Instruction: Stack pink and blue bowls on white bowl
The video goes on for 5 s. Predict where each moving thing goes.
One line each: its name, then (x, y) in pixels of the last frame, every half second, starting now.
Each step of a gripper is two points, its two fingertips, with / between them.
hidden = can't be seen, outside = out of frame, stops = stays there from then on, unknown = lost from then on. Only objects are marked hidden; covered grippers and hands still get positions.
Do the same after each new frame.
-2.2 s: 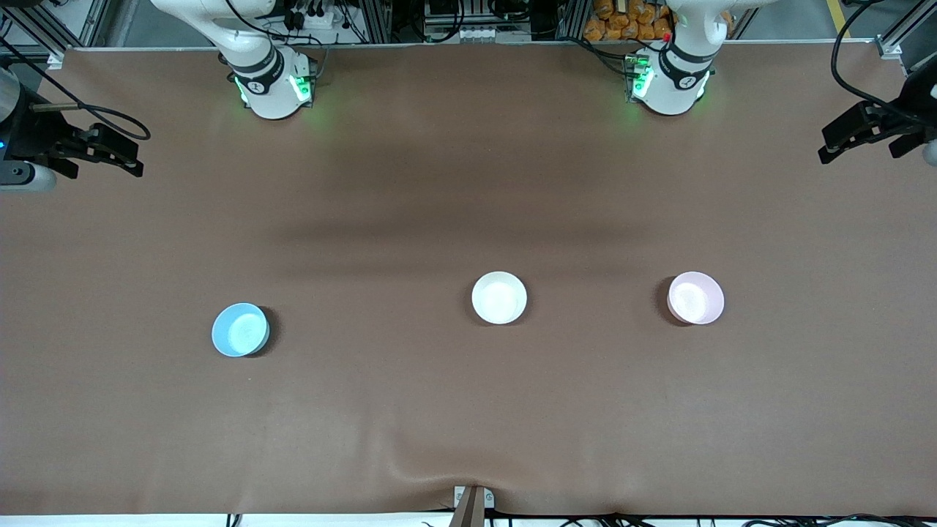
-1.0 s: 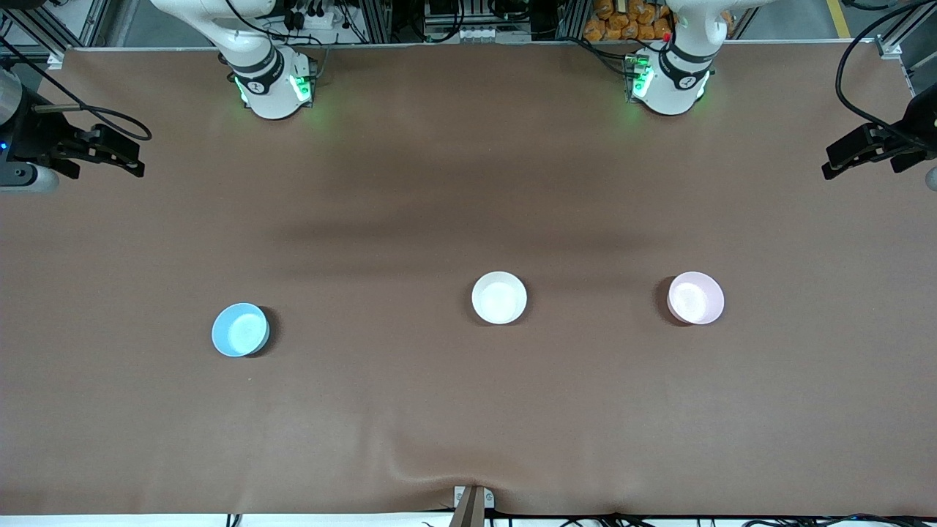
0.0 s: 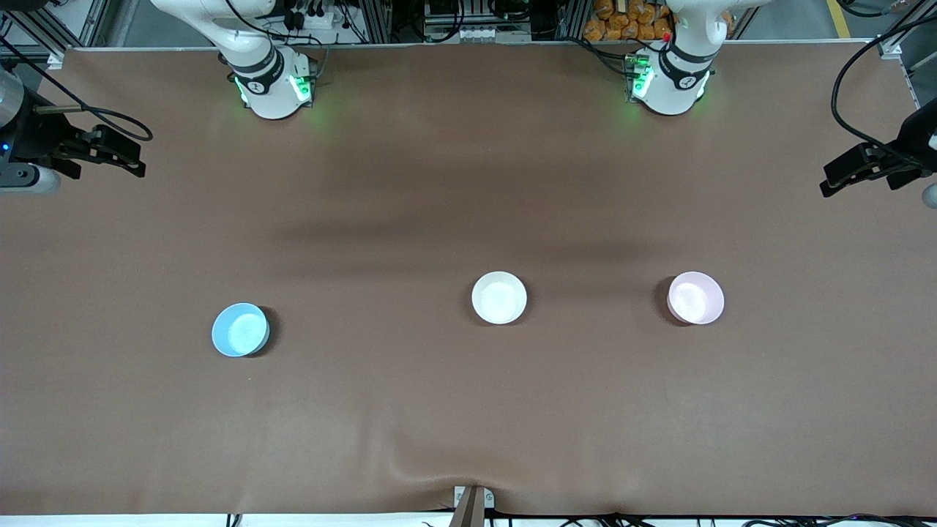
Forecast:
robot's left gripper: (826, 192)/(887, 184) (815, 196)/(875, 189) (812, 197)/(872, 190) (803, 210)/(861, 203) (791, 225)/(846, 219) (770, 236)/(821, 231) (742, 233)/(792, 229) (705, 243)/(752, 243) (704, 270)/(746, 268) (705, 294)/(741, 291) (712, 298)/(726, 297)
robot's right gripper: (82, 173)/(141, 171) (83, 173)/(141, 171) (83, 173)/(142, 171) (83, 173)/(142, 171) (83, 173)/(142, 171) (84, 173)/(143, 171) (86, 174)/(145, 172) (88, 174)/(147, 172) (90, 174)/(148, 172) (100, 179)/(156, 177) (103, 181)/(159, 179)

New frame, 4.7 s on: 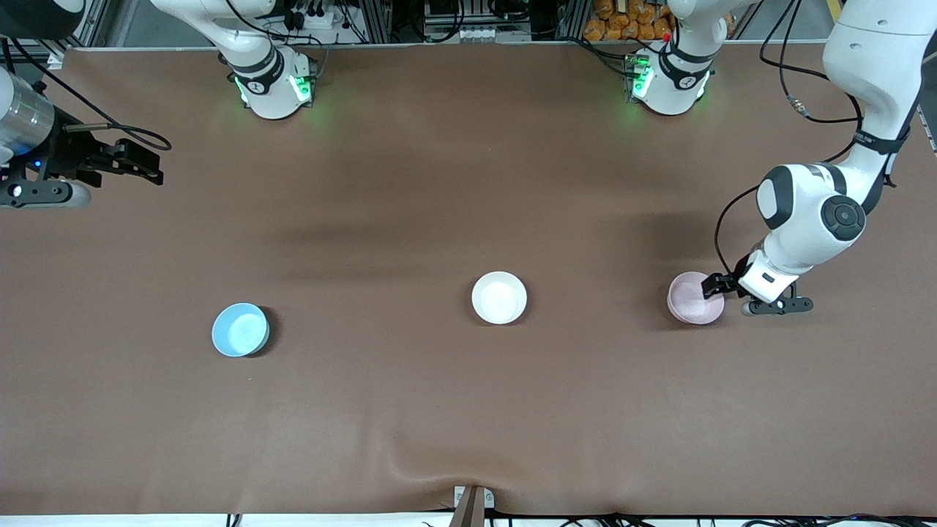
pink bowl: (695, 297) (695, 297) (674, 288) (614, 276) (552, 266) (504, 265) (497, 277) (500, 285) (498, 289) stops
robot's left gripper: (707, 296)/(739, 294) (713, 298)/(720, 298) (701, 291)/(702, 291) (645, 276)/(646, 276) (568, 264)/(569, 264) (528, 266)/(529, 266) (520, 278)/(521, 278) (523, 285)/(525, 285) (520, 287)/(521, 286) (520, 295)/(549, 289) (614, 276)/(662, 259)
robot's right gripper: (103, 181)/(159, 179) (103, 181)/(159, 179) (103, 181)/(159, 179) (103, 181)/(159, 179) (104, 182)/(160, 179) (127, 209)/(179, 207) (153, 255)/(200, 255) (153, 302)/(196, 301) (170, 325)/(209, 323) (188, 329)/(225, 328) (201, 332)/(226, 331)

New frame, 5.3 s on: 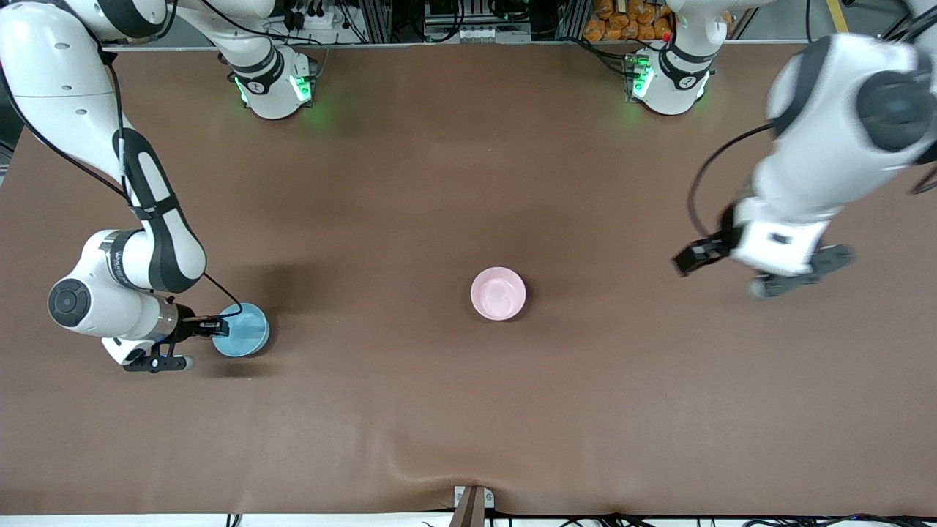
blue bowl: (240, 329) (243, 330) (246, 331) (317, 320) (395, 303) (473, 286) (490, 283) (496, 285) (497, 291) stops
robot's left gripper: (688, 270)/(735, 250) (801, 244)/(855, 227) (857, 217)/(919, 208) (841, 203)/(903, 198) (821, 199)/(884, 197) (824, 189)/(887, 185) (825, 189)/(887, 185) (818, 190)/(879, 186) (817, 191)/(878, 188) (817, 192)/(878, 188) (809, 190)/(868, 188)
robot's right gripper: (206, 332)/(225, 331) (216, 331)/(217, 331) (222, 328)/(223, 328) (293, 315)/(294, 315) (404, 285)/(405, 286) (458, 276)/(459, 276) (470, 271)/(471, 272) (473, 276)/(474, 276) (466, 275)/(485, 281) (416, 287)/(453, 299) (250, 318)/(287, 326)

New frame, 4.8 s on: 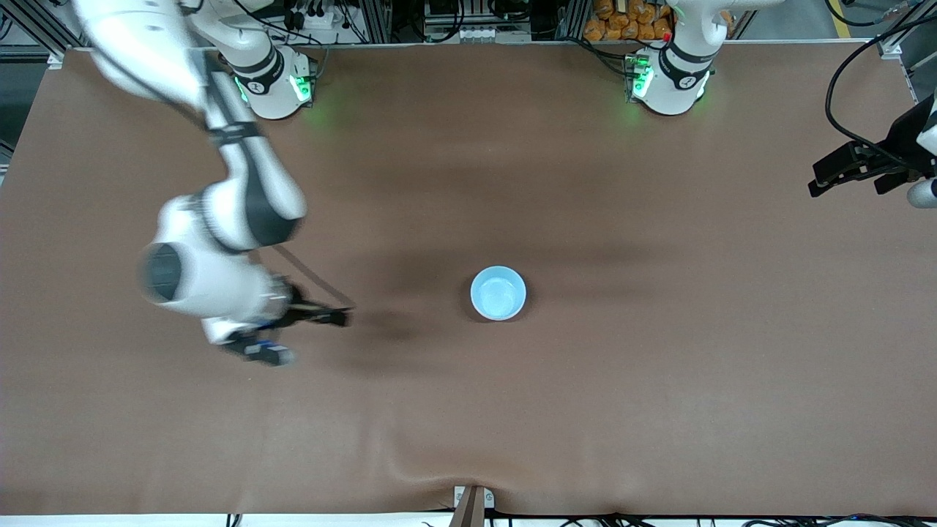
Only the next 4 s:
robot's left gripper: (814, 192)/(874, 188) (844, 173)/(899, 180) (828, 179)/(882, 186) (774, 193)/(827, 192) (755, 196)/(807, 189) (751, 190)/(805, 183) (741, 179)/(799, 171) (762, 168)/(820, 158) (773, 165)/(832, 154)
robot's right gripper: (314, 309)/(352, 319) (148, 304)/(189, 306) (116, 259)/(167, 254) (90, 221)/(144, 219) (77, 186)/(134, 189) (74, 179)/(131, 183) (68, 178)/(125, 182) stops

